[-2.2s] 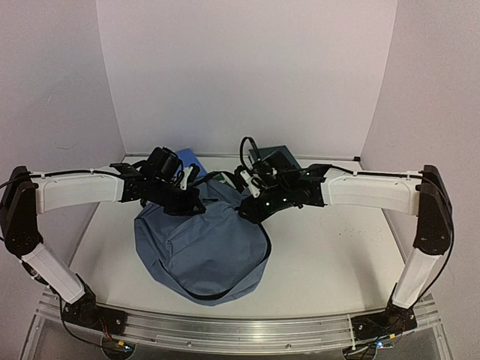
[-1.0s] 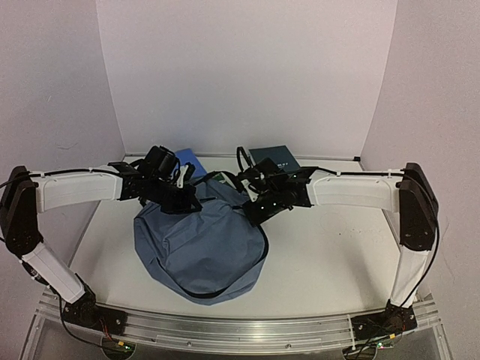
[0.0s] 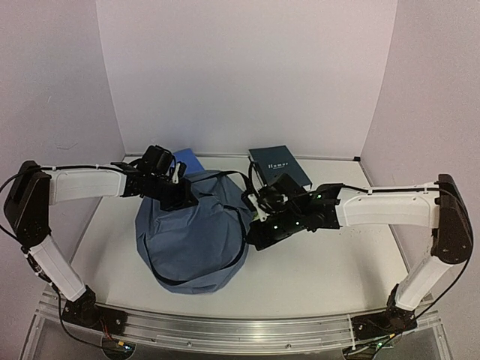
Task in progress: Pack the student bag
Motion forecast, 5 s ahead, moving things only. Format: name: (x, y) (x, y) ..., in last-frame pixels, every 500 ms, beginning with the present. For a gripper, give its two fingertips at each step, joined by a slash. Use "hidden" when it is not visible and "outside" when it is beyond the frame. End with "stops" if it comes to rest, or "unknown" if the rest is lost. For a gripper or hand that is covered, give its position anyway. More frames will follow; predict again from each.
blue-grey backpack: (193, 231) (192, 228) (193, 224) (191, 223) (191, 223) (191, 223) (191, 223) (191, 223) (197, 221) (210, 219) (212, 219)
left gripper: (199, 202)/(197, 205) (201, 202)/(199, 205) (200, 201)/(197, 205) (201, 184)/(193, 200) (210, 222)/(205, 228) (211, 257)/(200, 262) (208, 283)/(195, 287) (196, 278)/(190, 282) (185, 271)/(183, 275) (175, 260)/(173, 263) (173, 251)/(171, 255)
right gripper: (245, 238)/(247, 242) (222, 262)/(224, 265) (187, 269)/(191, 274) (191, 255)/(205, 272) (220, 228)/(225, 240) (217, 238)/(221, 246) (216, 246)/(220, 251) (220, 245)/(222, 250) (232, 238)/(234, 242) (254, 221)/(256, 226) (204, 232)/(223, 246)

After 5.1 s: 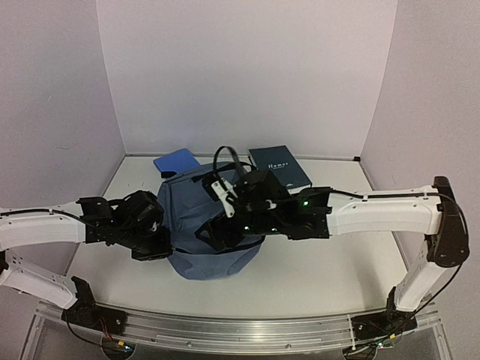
left gripper: (173, 250)/(171, 254) (173, 245)/(172, 248) (172, 239)/(170, 242) (168, 231)/(167, 234) (165, 223)/(162, 227) (159, 217)/(153, 224) (160, 214)/(151, 224) (189, 225)/(179, 236) (218, 236)/(208, 248) (239, 244)/(229, 257) (242, 247)/(232, 259)
right gripper: (196, 234)/(217, 250) (186, 259)/(206, 272) (191, 252)/(211, 268) (198, 245)/(218, 264) (204, 240)/(225, 260) (203, 238)/(224, 257) (205, 236)/(226, 254) (223, 237)/(237, 251) (241, 239)/(249, 248) (253, 239)/(257, 246) (253, 239)/(257, 246)

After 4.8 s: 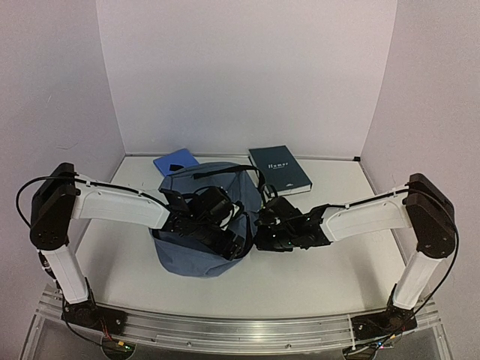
left gripper: (242, 247)/(233, 259) (241, 247)/(232, 258) (231, 233)/(223, 244) (223, 220)/(216, 229) (227, 222)/(217, 232) (236, 237)/(226, 248) (243, 250)/(233, 261) (236, 249)/(230, 256) (227, 241)/(223, 244) (218, 197)/(215, 201) (216, 174)/(213, 178)
right gripper: (253, 239)/(257, 246) (253, 239)/(257, 246) (255, 237)/(260, 245) (255, 235)/(261, 244) (249, 245)/(253, 254) (246, 246)/(249, 252) (245, 247)/(247, 250) (245, 246)/(247, 250) (246, 245)/(248, 249) (263, 224)/(265, 228) (259, 215)/(261, 219)

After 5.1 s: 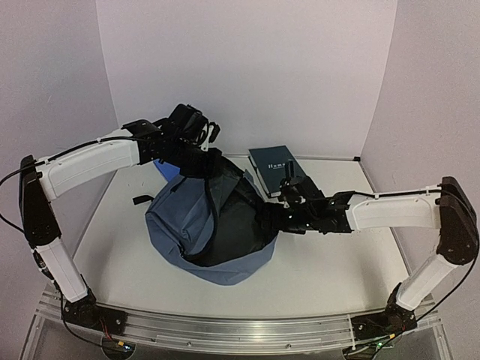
blue-grey backpack: (211, 225) (215, 230) (219, 234) (215, 242) (203, 254) (197, 260) stops
left gripper: (215, 170)/(212, 174) (201, 181)/(198, 184) (186, 191)/(184, 195) (178, 196)/(172, 201) (177, 194)/(161, 203) (172, 186)/(154, 198) (163, 167)/(149, 183) (156, 161)/(146, 179) (155, 165)/(144, 184) stops
right gripper: (256, 214)/(258, 218) (267, 208)/(270, 212) (279, 202)/(281, 206) (275, 207)/(278, 211) (254, 226)/(259, 231) (254, 223)/(261, 229) (282, 190)/(294, 201) (297, 175)/(311, 188) (294, 179)/(306, 191) (295, 181)/(304, 192) (297, 183)/(304, 193)

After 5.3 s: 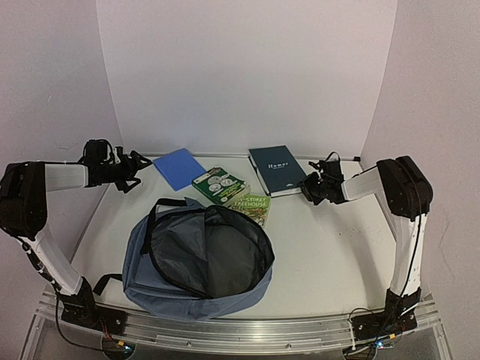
dark teal Humor book: (279, 171) (280, 169) (285, 163) (280, 158) (273, 163) (283, 196) (287, 209) (287, 209) (285, 209) (281, 207) (281, 205)
left gripper: (152, 162)/(141, 181) (151, 161)/(140, 180) (150, 157)/(138, 175) (150, 153)/(138, 171) (152, 152)/(139, 170) (162, 160)/(148, 175) (177, 174)/(161, 187) (211, 182)/(196, 192) (252, 194)/(237, 200) (262, 201)/(251, 206) (260, 199)/(254, 203)
right gripper: (298, 184)/(304, 193) (299, 180)/(304, 188) (304, 168)/(308, 175) (294, 148)/(298, 156) (274, 140)/(281, 150) (239, 161)/(250, 174) (289, 166)/(299, 179) (301, 205)/(314, 217) (294, 213)/(307, 224) (288, 212)/(302, 222) (288, 210)/(301, 221)

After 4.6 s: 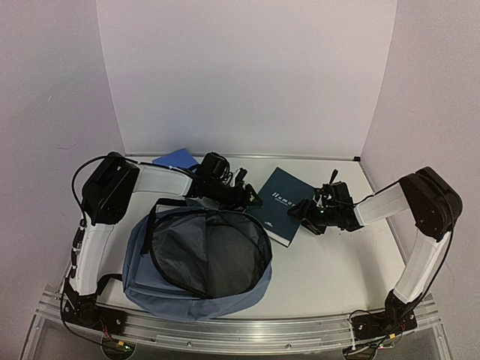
dark teal Humor book: (281, 207) (281, 205) (282, 201) (280, 192) (261, 205) (251, 222) (249, 224) (249, 219) (257, 216) (263, 217) (261, 218)
left gripper: (263, 202)/(252, 207) (260, 198)/(254, 202) (259, 192)/(257, 195) (254, 179)/(252, 182) (227, 189)/(225, 191) (216, 200)/(214, 202) (210, 202)/(208, 205) (207, 196)/(204, 199) (184, 206)/(175, 216) (171, 228)/(159, 236) (171, 222)/(165, 226)
right gripper: (287, 212)/(301, 222) (288, 210)/(301, 220) (290, 205)/(302, 216) (301, 181)/(310, 191) (291, 178)/(298, 183) (284, 194)/(290, 197) (281, 193)/(287, 196) (283, 194)/(289, 196) (287, 196)/(292, 199) stops

